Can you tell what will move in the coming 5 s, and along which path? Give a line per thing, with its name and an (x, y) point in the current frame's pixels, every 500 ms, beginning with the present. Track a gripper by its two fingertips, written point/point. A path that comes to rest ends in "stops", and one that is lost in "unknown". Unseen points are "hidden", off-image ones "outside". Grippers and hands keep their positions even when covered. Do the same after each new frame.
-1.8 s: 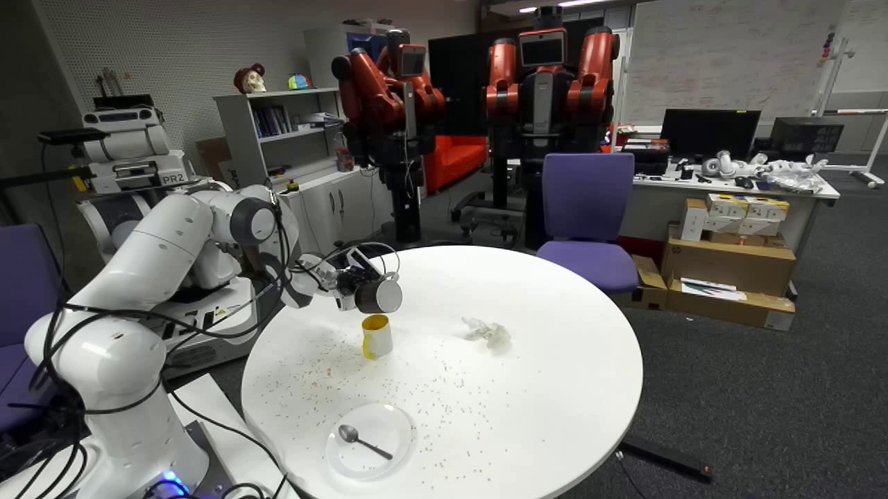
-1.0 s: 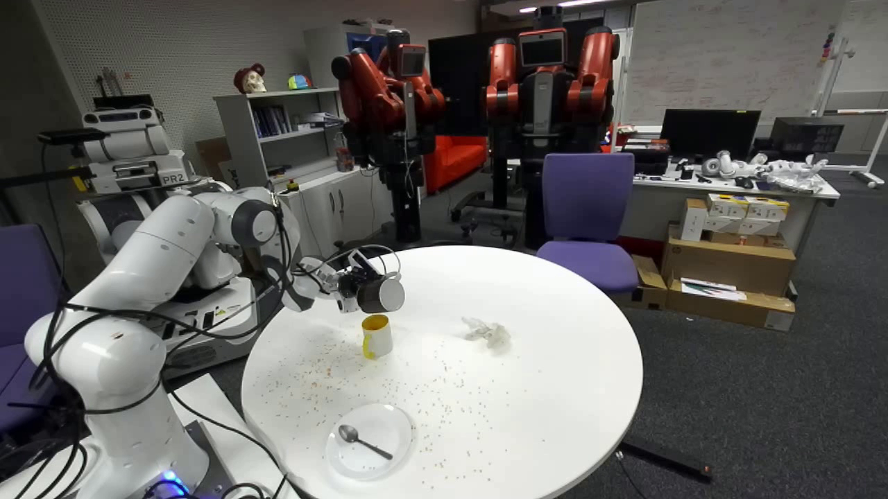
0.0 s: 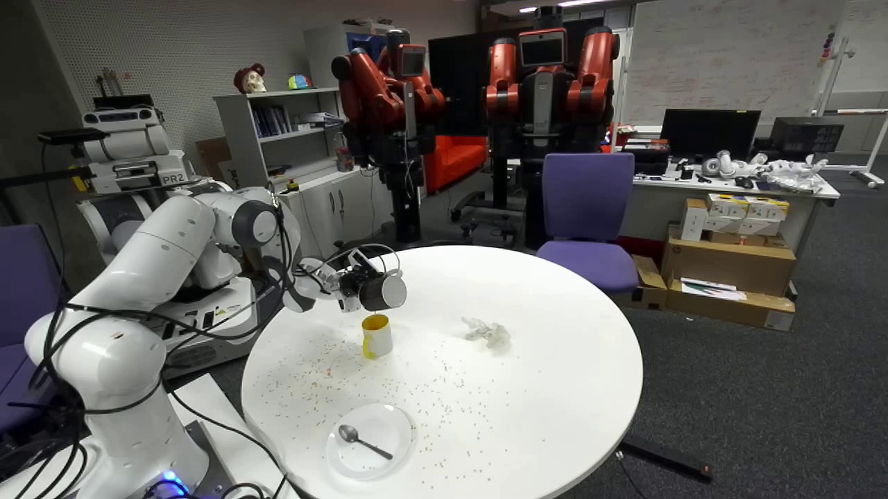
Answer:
black and white mug: (383, 292) (386, 286) (386, 282) (387, 279) (387, 269) (387, 261) (392, 262) (407, 267) (426, 279) (430, 295) (426, 314)
gripper: (390, 279)/(386, 276) (391, 273)/(387, 269) (391, 270)/(387, 267) (394, 260)/(389, 258) (396, 248)/(390, 247) (396, 243)/(390, 243) (400, 249)/(393, 249) (412, 263)/(406, 263) (424, 278)/(419, 279) (423, 301)/(418, 301) (412, 329)/(407, 328)

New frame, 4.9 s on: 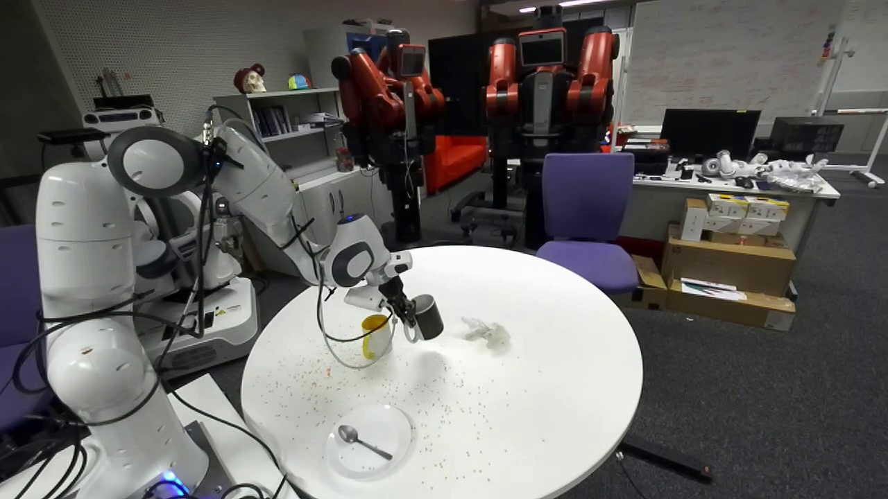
black and white mug: (426, 316) (430, 299) (402, 285) (395, 294) (402, 312) (406, 320) (410, 324) (417, 329) stops
gripper: (413, 325)/(409, 324) (415, 312)/(410, 311) (385, 292)/(380, 290) (388, 304)/(383, 301) (390, 322)/(385, 320) (402, 325)/(396, 324) (401, 331)/(395, 330) (411, 333)/(406, 332) (413, 338)/(408, 337) (426, 324)/(408, 321) (420, 272)/(396, 270)

